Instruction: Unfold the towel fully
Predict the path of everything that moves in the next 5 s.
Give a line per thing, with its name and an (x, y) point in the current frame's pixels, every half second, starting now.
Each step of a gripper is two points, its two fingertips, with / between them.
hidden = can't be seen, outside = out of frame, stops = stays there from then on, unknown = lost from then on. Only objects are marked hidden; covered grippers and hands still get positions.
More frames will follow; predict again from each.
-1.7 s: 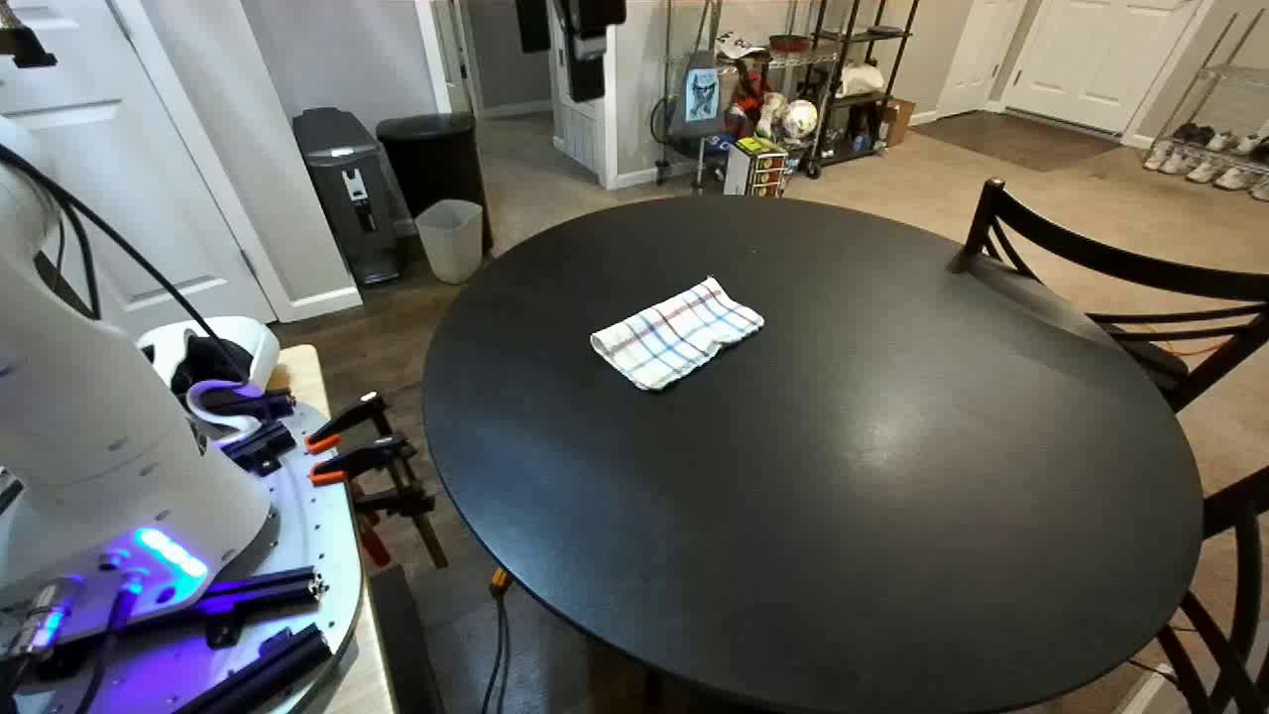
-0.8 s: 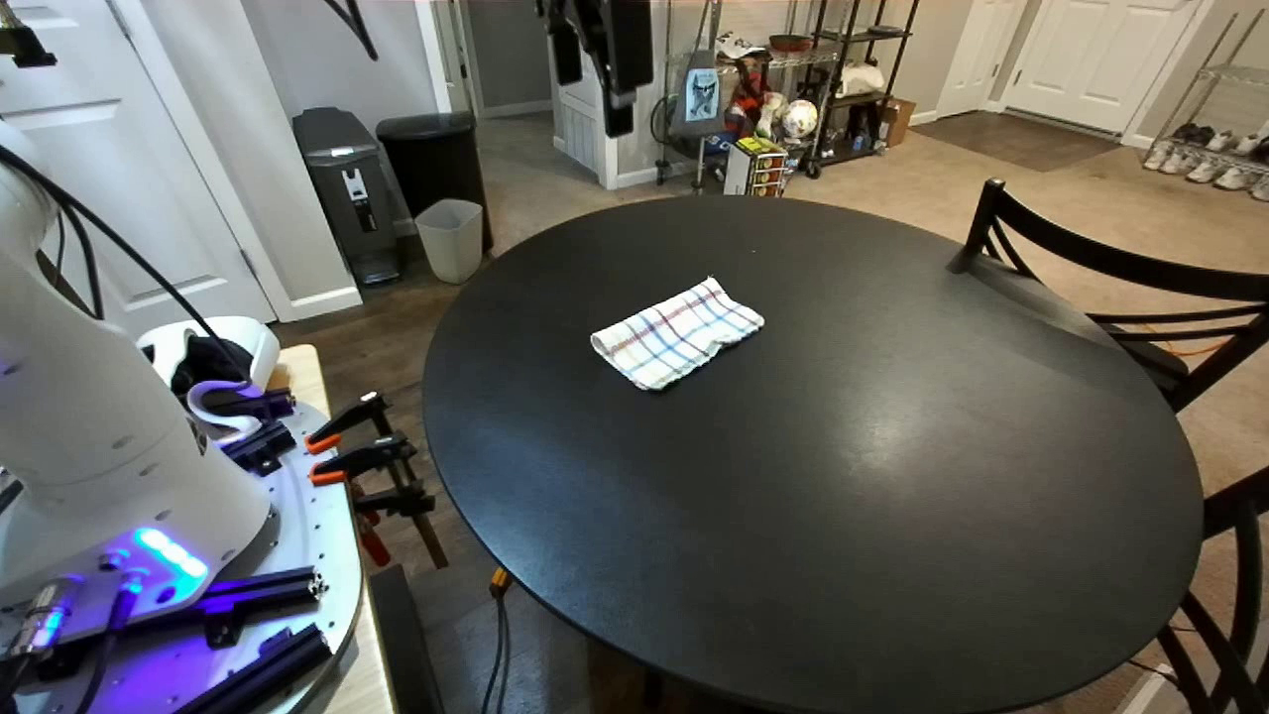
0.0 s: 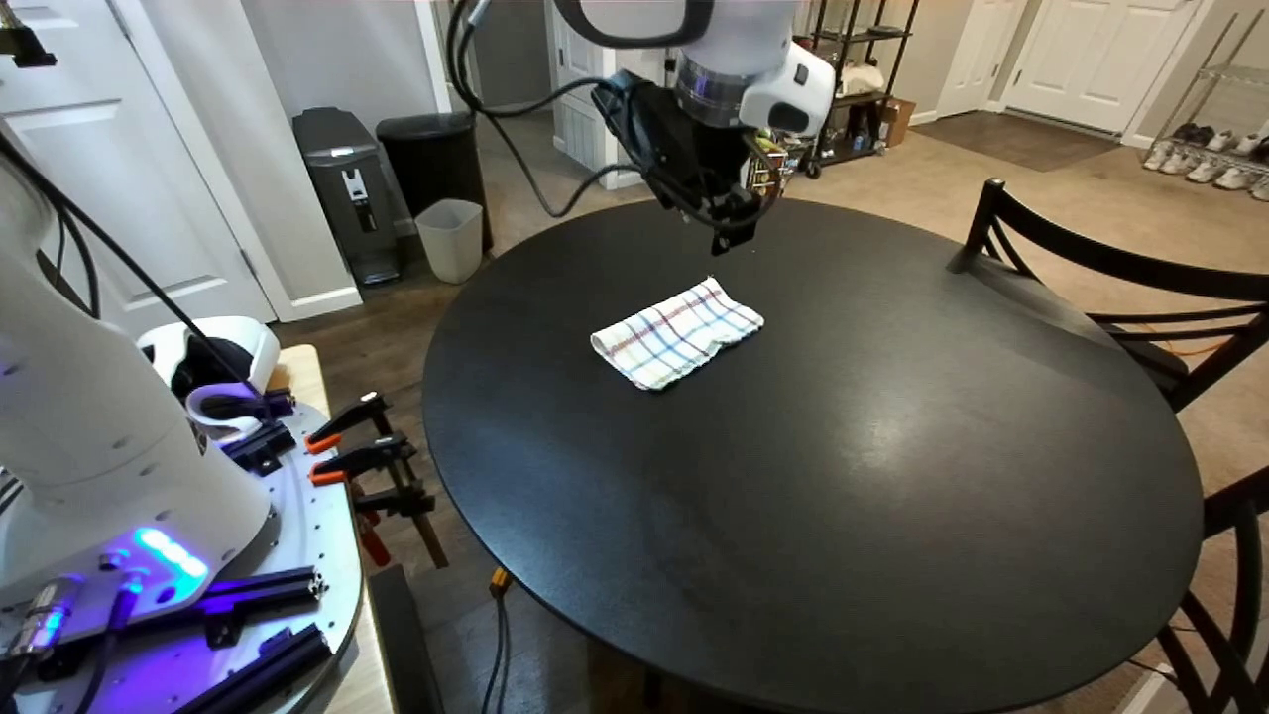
gripper: (716, 251)/(681, 199) (742, 303)/(712, 251) (732, 320)/(707, 265) (722, 325)/(700, 269) (718, 332)/(696, 278) (706, 339)/(685, 291) (718, 327)/(698, 276) (736, 333)/(716, 279) (729, 348)/(707, 297) stops

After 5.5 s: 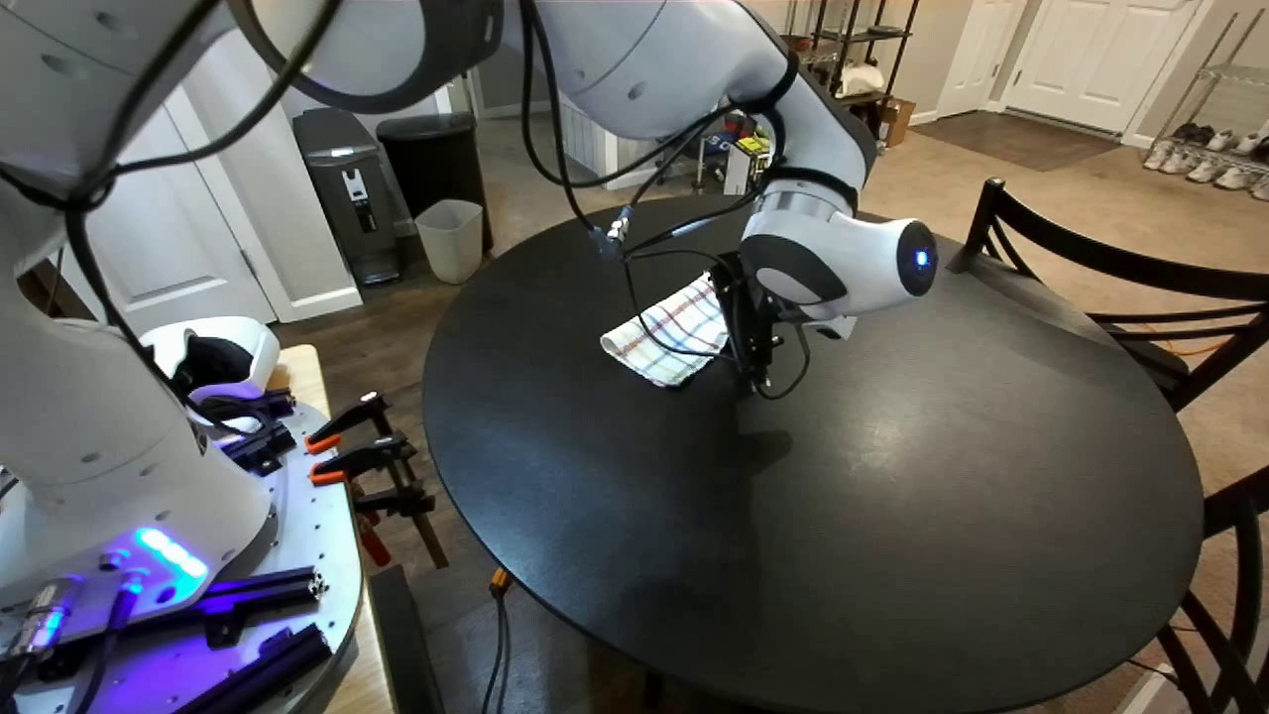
white plaid towel: (682, 329) (682, 329) (682, 328) (692, 324) (720, 319) (709, 322) (697, 325) (665, 325) (629, 325) (615, 331) (613, 333)
gripper: (728, 336)/(713, 282) (721, 331)/(709, 285) (715, 320)/(710, 301) (734, 294)/(734, 293) (751, 262)/(750, 261) (736, 284)/(736, 284) (706, 287)/(706, 286) (646, 264)/(646, 263) (570, 271)/(569, 270) (548, 293)/(543, 282) (566, 301)/(551, 266)

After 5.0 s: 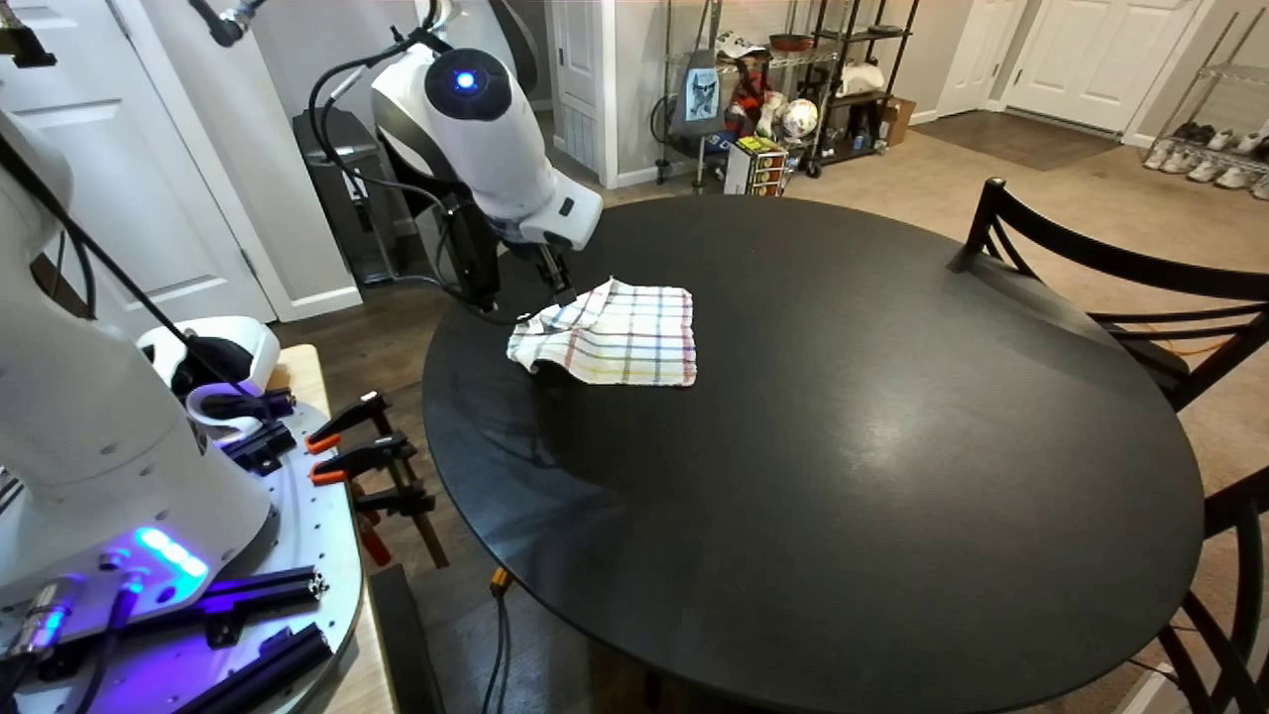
gripper: (566, 301)/(551, 266) (570, 330)/(547, 283) (559, 318)/(535, 270) (582, 325)/(558, 278) (584, 321)/(561, 273) (572, 317)/(552, 274) (563, 307)/(553, 288) (573, 303)/(572, 300) (605, 311)/(592, 287) (637, 312)/(611, 268) (640, 331)/(620, 284)

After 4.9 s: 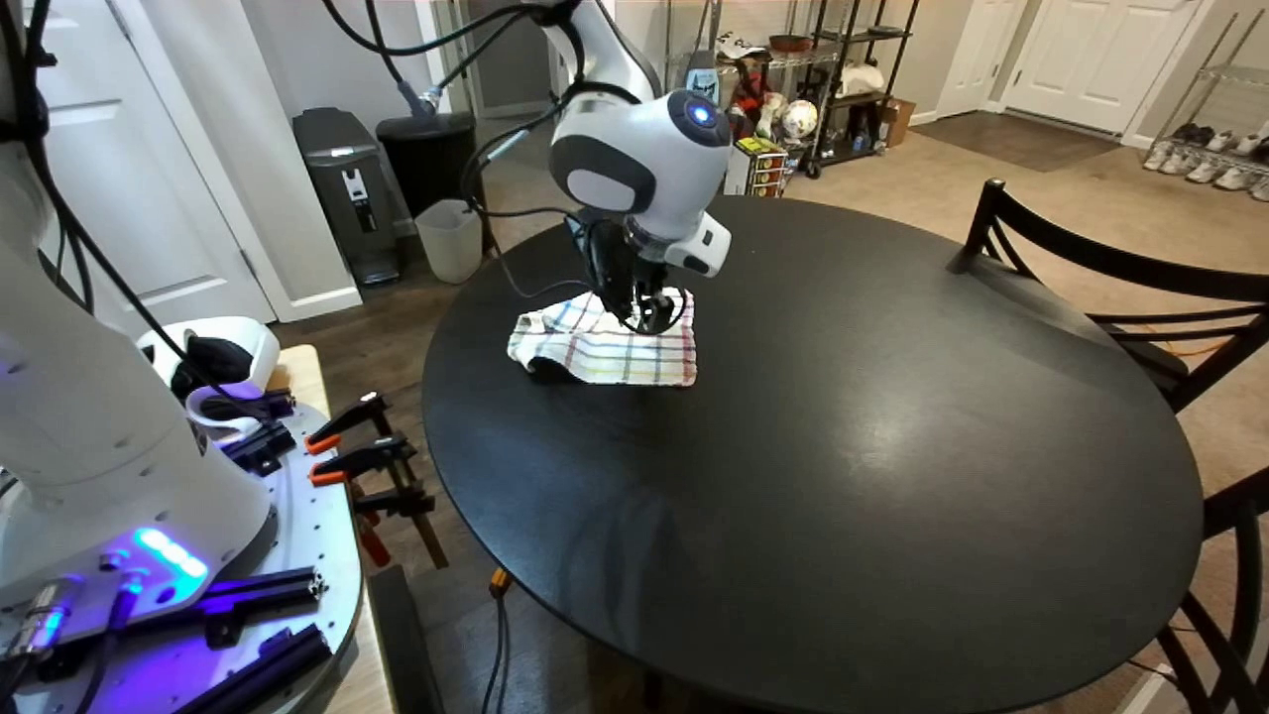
gripper: (640, 328)/(619, 282) (641, 321)/(625, 274) (624, 327)/(608, 281) (643, 330)/(619, 290) (655, 324)/(628, 286) (663, 325)/(637, 285) (653, 321)/(626, 282) (653, 323)/(626, 283) (649, 329)/(620, 291) (640, 319)/(610, 282) (627, 305)/(595, 270)

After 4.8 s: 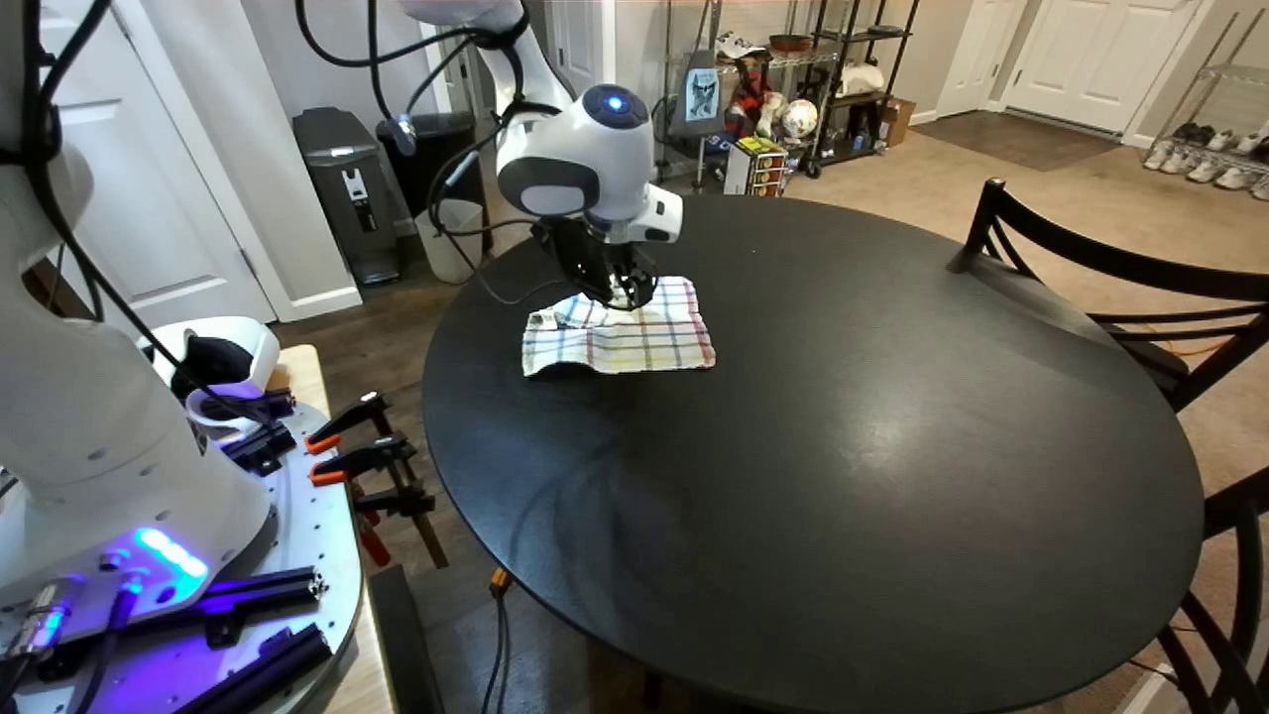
white plaid towel: (623, 327) (623, 327) (623, 327) (617, 325) (606, 321) (602, 319) (599, 317) (596, 317) (592, 315) stops
gripper: (631, 306)/(600, 271) (623, 316)/(589, 281) (625, 325)/(590, 291) (622, 325)/(586, 291) (608, 317)/(573, 285) (602, 314)/(566, 283) (600, 311)/(563, 281) (594, 306)/(558, 278) (584, 301)/(565, 286) (571, 296)/(571, 295) (563, 285)/(562, 285)

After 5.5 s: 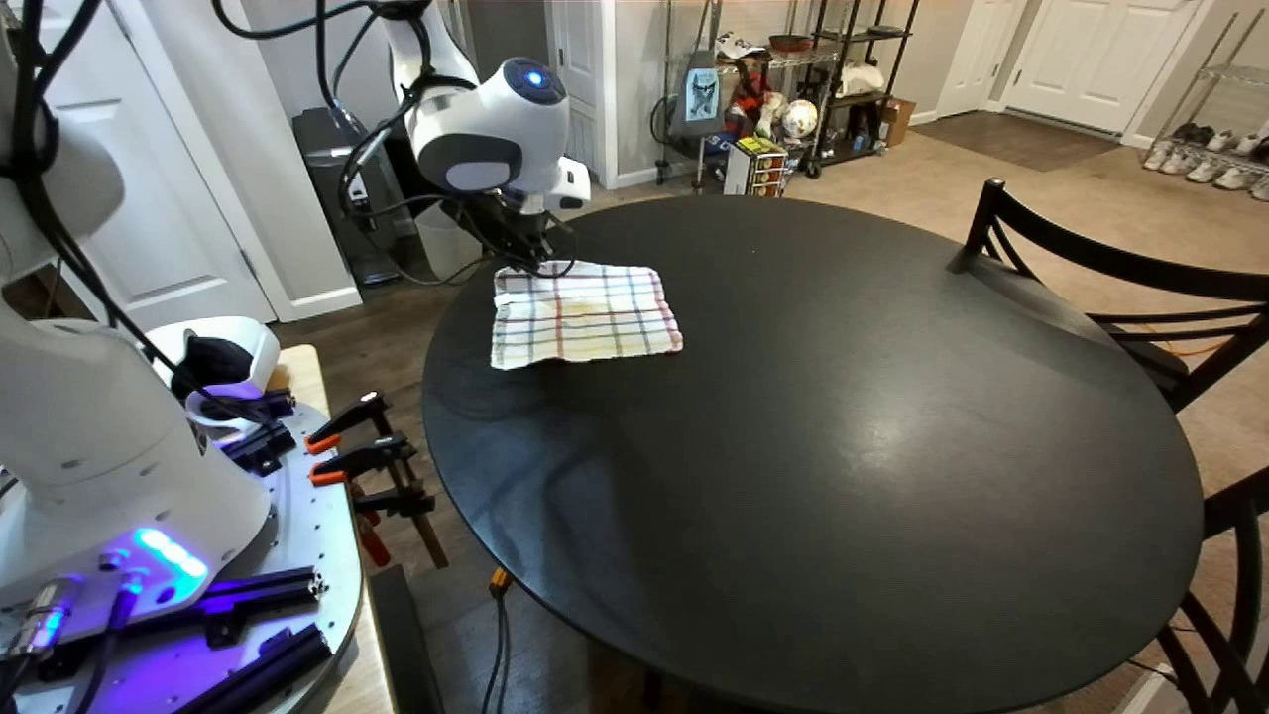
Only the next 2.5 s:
gripper: (518, 261)/(517, 261) (498, 280)/(484, 267) (536, 279)/(505, 247) (563, 268)/(527, 231) (552, 270)/(520, 231) (552, 268)/(522, 231)

